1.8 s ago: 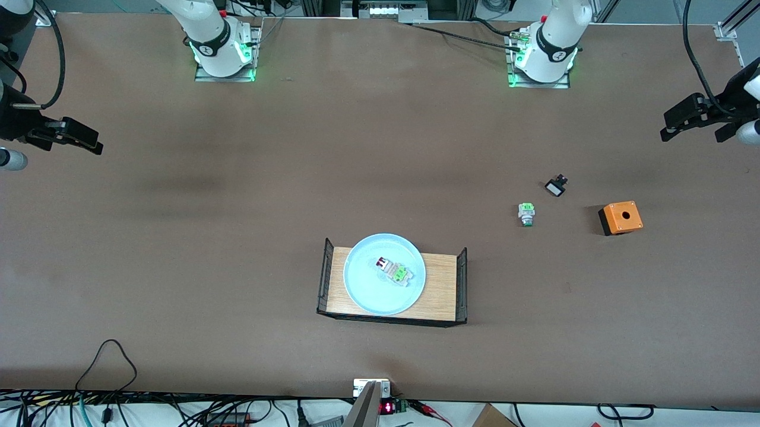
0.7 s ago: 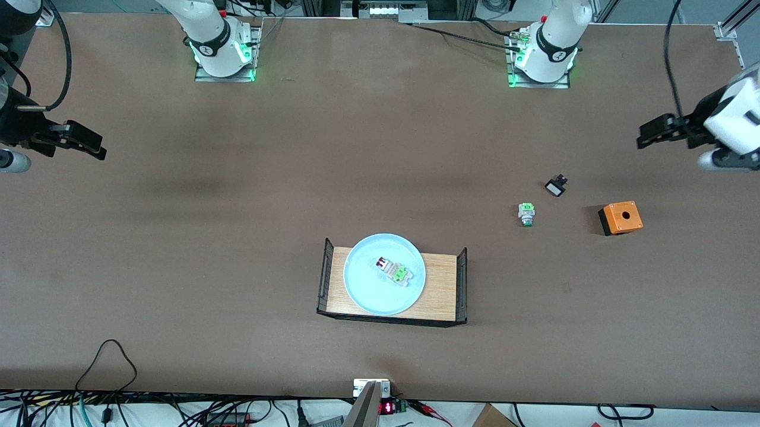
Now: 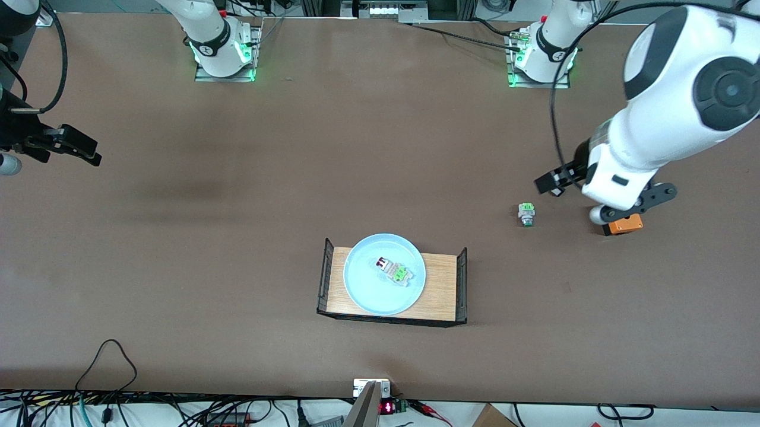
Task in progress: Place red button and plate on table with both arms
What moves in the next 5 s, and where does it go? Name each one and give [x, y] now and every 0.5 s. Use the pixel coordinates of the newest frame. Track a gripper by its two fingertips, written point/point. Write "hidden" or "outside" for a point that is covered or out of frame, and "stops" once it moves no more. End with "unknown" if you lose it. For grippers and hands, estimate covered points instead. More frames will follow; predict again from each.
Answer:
red button with white and green body: [394, 270] [394, 270] [394, 270] [394, 270] [394, 270] [394, 270] [394, 270] [398, 267] [417, 256] [466, 246] [522, 251]
robot's left gripper: [542, 187]/[582, 171] [488, 221]/[518, 194] [428, 251]/[453, 222] [393, 267]/[419, 241] [386, 281]/[408, 254] [385, 281]/[406, 255] [388, 279]/[400, 264] [389, 278]/[398, 266] [406, 262]/[417, 248] [459, 249]/[473, 237] [521, 255]/[537, 247]
robot's right gripper: [52, 159]/[98, 162] [50, 159]/[96, 162] [45, 161]/[90, 166] [46, 165]/[91, 169] [46, 171]/[90, 176] [41, 172]/[85, 177] [42, 172]/[86, 178] [44, 173]/[88, 178] [78, 160]/[115, 171] [176, 152]/[212, 163] [263, 157]/[295, 175]

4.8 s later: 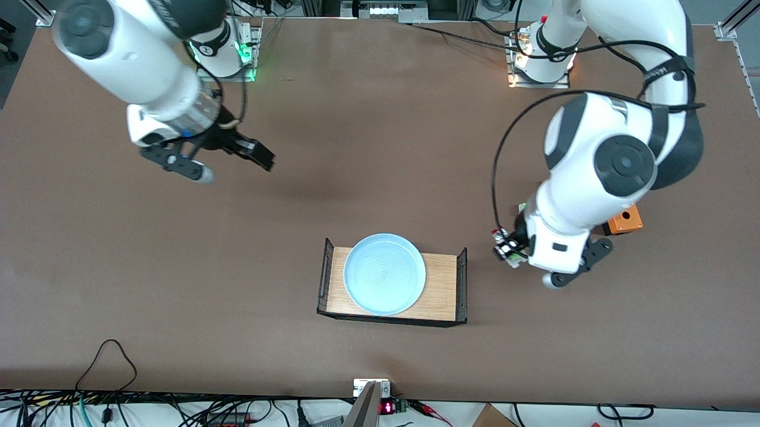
red button with white and green body: [509, 248] [538, 256] [567, 263] [570, 269] stops
robot's left gripper: [499, 253]/[514, 243] [546, 261]/[562, 255] [558, 266]/[573, 262] [563, 272]/[577, 269] [559, 273]/[573, 271] [564, 270]/[577, 269] [560, 269]/[584, 270] [586, 248]/[622, 252] [612, 213]/[653, 214] [645, 171]/[690, 172] [641, 164]/[688, 166]
robot's right gripper: [233, 152]/[267, 167] [294, 170]/[323, 190] [327, 196]/[351, 221] [343, 209]/[363, 234] [346, 223]/[364, 248] [344, 232]/[361, 258] [351, 233]/[368, 256] [359, 237]/[370, 252] [361, 241]/[368, 251] [364, 246]/[365, 247] [364, 246]/[365, 247]

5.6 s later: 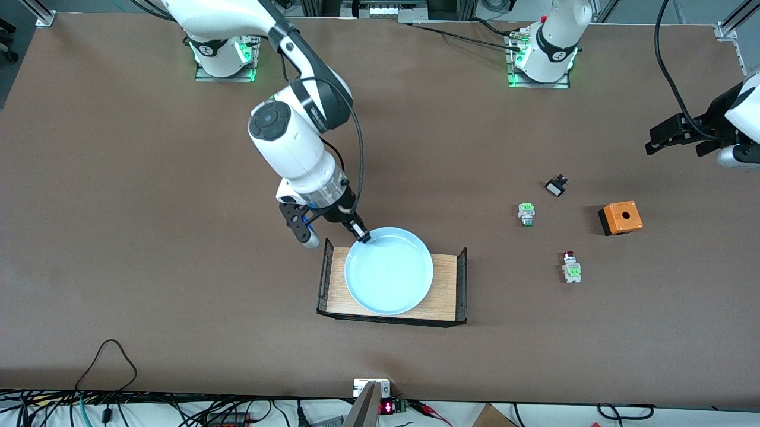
light blue plate: [388, 270] [360, 252] [306, 240] [252, 225] [205, 211] [199, 200] [204, 194] stops
robot's left gripper: [648, 150]/[695, 151] [658, 145]/[706, 146] [657, 143]/[706, 144] [676, 142]/[729, 142] [689, 142]/[745, 143] [685, 145]/[741, 145] [681, 149]/[736, 150] [680, 149]/[735, 150] [676, 148]/[731, 149] stops
robot's right gripper: [366, 239]/[366, 240] [333, 220]/[334, 220] [270, 213]/[270, 214] [193, 214]/[194, 215] [166, 201]/[167, 201] [167, 198]/[168, 198] [173, 197]/[173, 197] [174, 194]/[177, 194] [154, 199]/[176, 198] [163, 204]/[194, 206] [112, 184]/[152, 189]

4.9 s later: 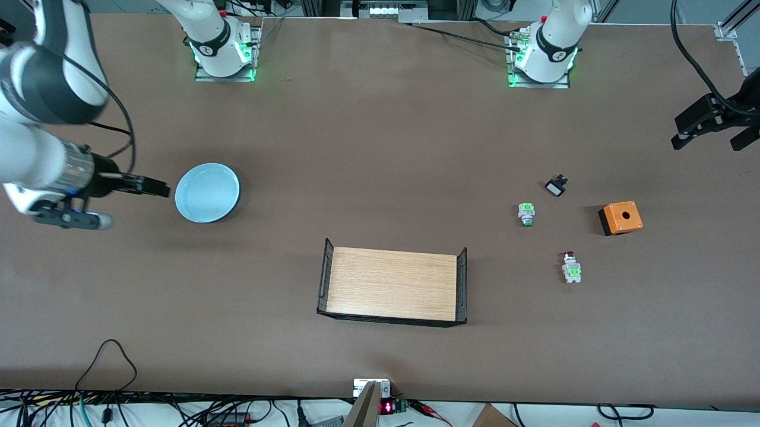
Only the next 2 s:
robot's right gripper: [131, 189]/[167, 193] [97, 184]/[140, 188] [44, 181]/[88, 189] [54, 172]/[97, 178] [63, 172]/[107, 176]

